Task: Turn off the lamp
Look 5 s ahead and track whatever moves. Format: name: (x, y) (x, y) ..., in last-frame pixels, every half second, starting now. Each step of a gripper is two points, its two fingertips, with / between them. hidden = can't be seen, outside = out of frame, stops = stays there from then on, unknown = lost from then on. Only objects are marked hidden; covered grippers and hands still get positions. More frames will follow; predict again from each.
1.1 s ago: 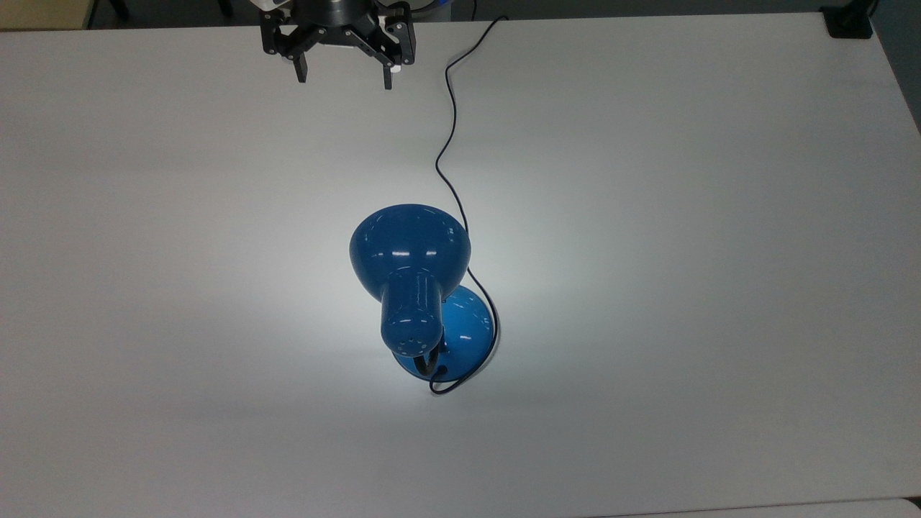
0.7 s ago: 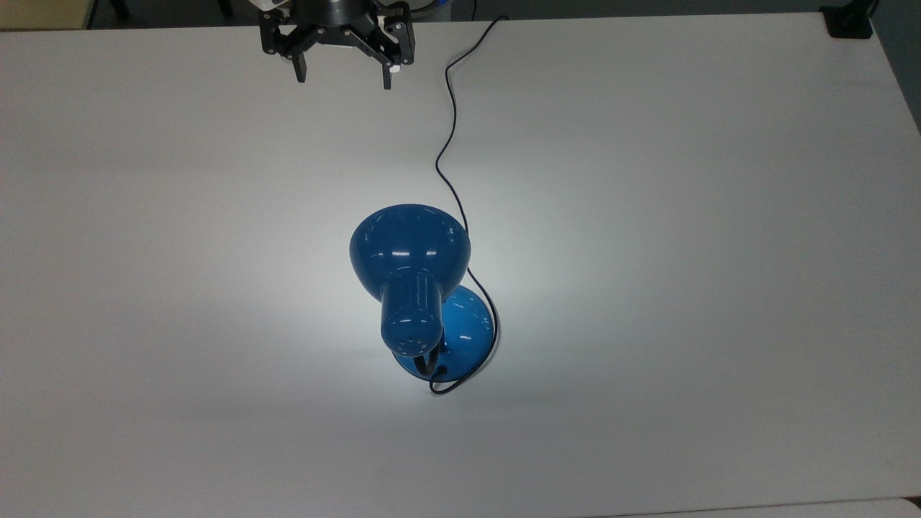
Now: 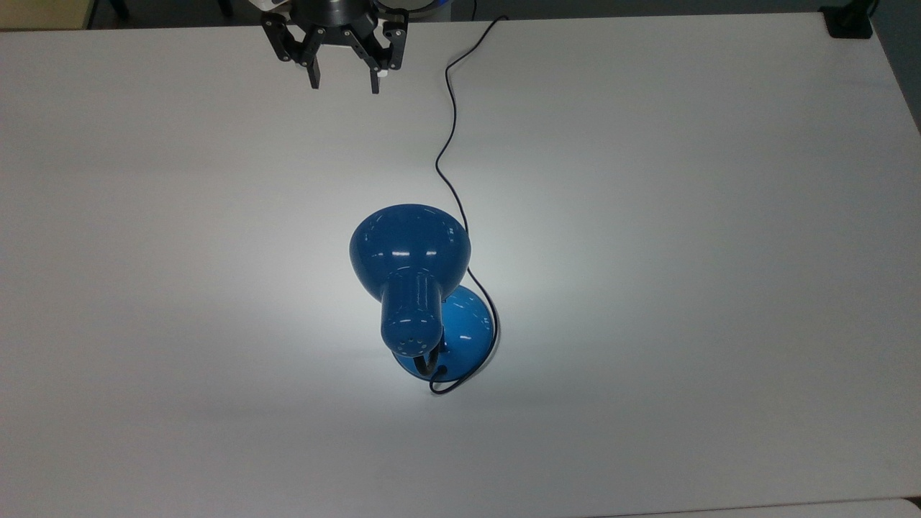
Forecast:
gripper: (315, 82)/(376, 86) (346, 89)/(347, 89) (370, 118)/(370, 118) (408, 185)/(409, 185) (426, 239)/(427, 239) (436, 270)/(436, 270) (438, 282)/(439, 282) (440, 288)/(441, 288) stops

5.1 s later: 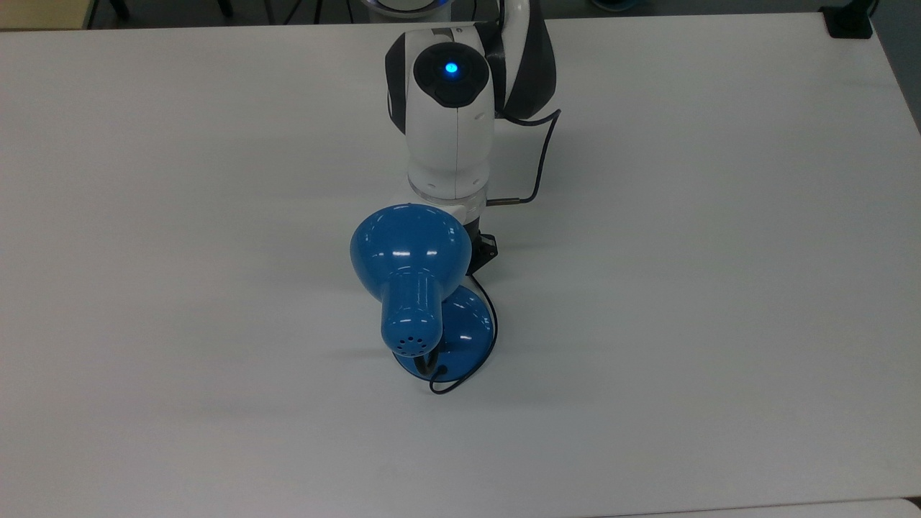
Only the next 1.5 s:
gripper: (447, 289)/(448, 289) (439, 241)/(440, 241) (401, 149)/(409, 148) (315, 80)/(363, 84)

